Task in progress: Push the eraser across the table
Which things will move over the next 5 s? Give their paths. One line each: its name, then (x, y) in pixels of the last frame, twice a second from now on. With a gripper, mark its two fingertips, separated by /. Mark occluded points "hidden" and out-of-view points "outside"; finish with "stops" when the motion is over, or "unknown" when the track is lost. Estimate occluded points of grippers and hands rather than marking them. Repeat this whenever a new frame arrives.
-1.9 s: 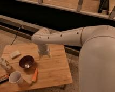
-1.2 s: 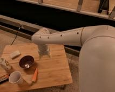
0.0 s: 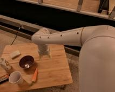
robot's right gripper: (40, 60)/(52, 58) (40, 60)/(52, 58) (32, 57)/(44, 53) (23, 59)/(29, 55) (14, 62)/(15, 62) (10, 67)/(11, 66) (10, 71)/(11, 70) (10, 72)/(10, 72) (9, 74)/(10, 73) (11, 71)/(11, 70) (12, 71)/(13, 70)

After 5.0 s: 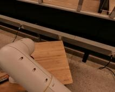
black and orange snack bar: (4, 79) (3, 81) (3, 82) (3, 83) hidden hidden hidden hidden hidden hidden hidden
robot's right gripper: (12, 71)/(13, 70) (11, 72)/(12, 71) (8, 77)/(8, 77) outside outside (0, 82)/(1, 81) outside outside outside outside outside

